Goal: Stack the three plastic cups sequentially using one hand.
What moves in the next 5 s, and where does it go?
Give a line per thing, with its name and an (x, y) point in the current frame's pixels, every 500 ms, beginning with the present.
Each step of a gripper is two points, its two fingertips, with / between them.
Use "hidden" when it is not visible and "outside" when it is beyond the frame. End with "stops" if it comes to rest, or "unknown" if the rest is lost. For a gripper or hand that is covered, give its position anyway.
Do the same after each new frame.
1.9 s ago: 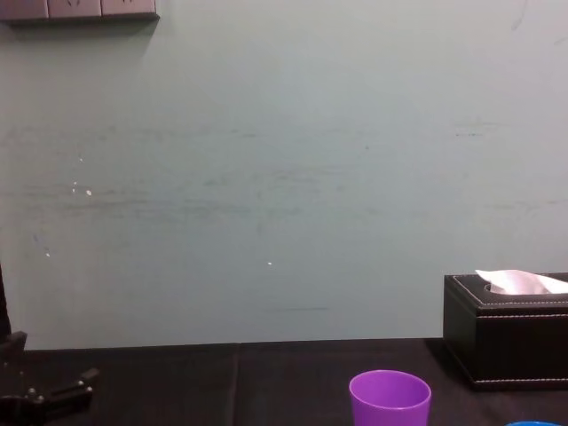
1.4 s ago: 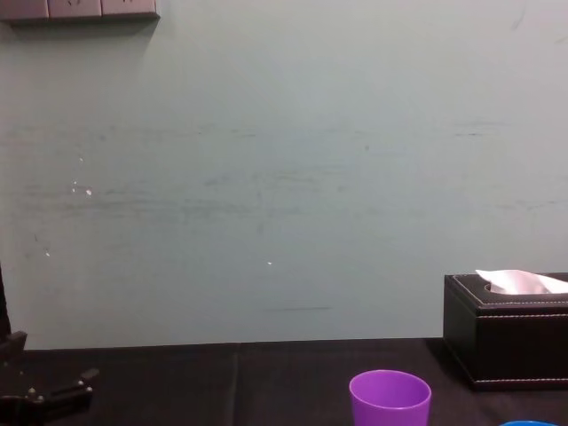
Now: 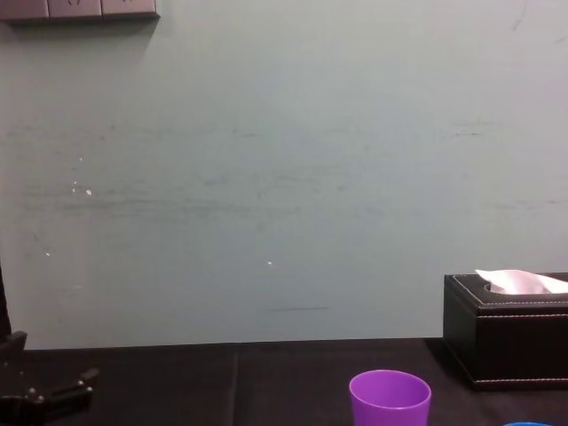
blue plastic cup: (529, 424) (527, 424) (525, 419) (492, 371) (459, 351) (428, 341) (398, 331) (394, 341) (392, 347) (391, 383) (390, 410)
right gripper: outside outside outside (432, 344)/(486, 326) (410, 336)/(462, 318) (382, 325)/(432, 308) (354, 314)/(402, 298) (351, 323)/(399, 307) (350, 329)/(398, 311) (348, 331)/(400, 311) (348, 325)/(404, 304)

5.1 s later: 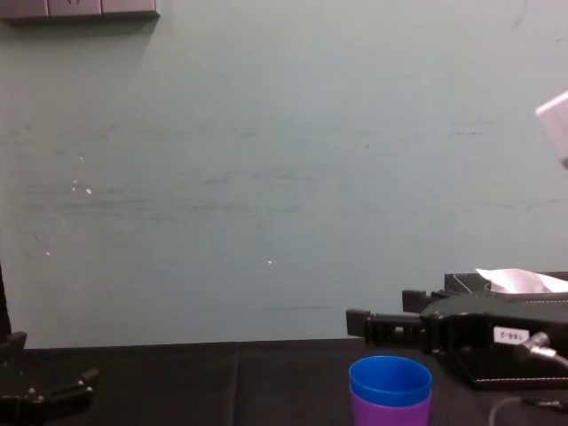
right gripper: (350, 322)/(406, 301) (396, 335)/(453, 311) outside outside outside outside outside outside outside outside outside

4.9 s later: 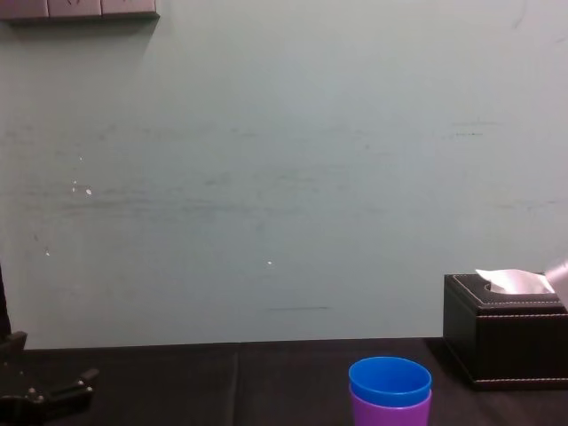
yellow-green plastic cup: hidden (368, 414) (355, 324) (386, 276) (392, 296) (392, 316) (391, 337) (390, 357) (390, 374) (390, 391) (390, 398)
right gripper: outside (344, 424)/(387, 417) (331, 320)/(374, 292) (363, 270)/(399, 248) (369, 291)/(406, 268) (369, 314)/(406, 289) (369, 336)/(406, 310) (368, 355)/(407, 327) (367, 357)/(412, 328) (366, 360)/(417, 329) (399, 357)/(453, 327)

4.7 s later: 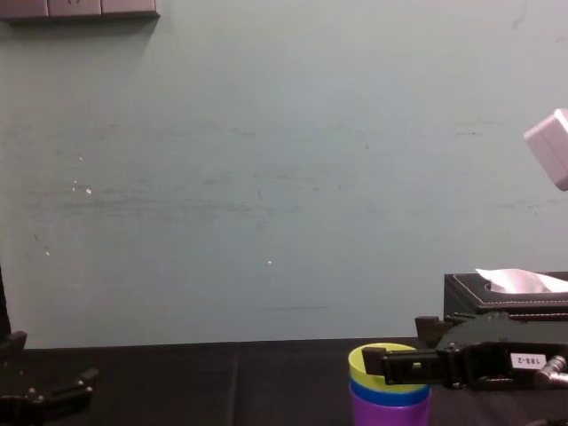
right gripper: (366, 361)/(419, 329) (422, 354)/(476, 325) (478, 347)/(534, 320) (512, 360)/(566, 333) (510, 385)/(566, 355) (509, 382)/(566, 353) stops

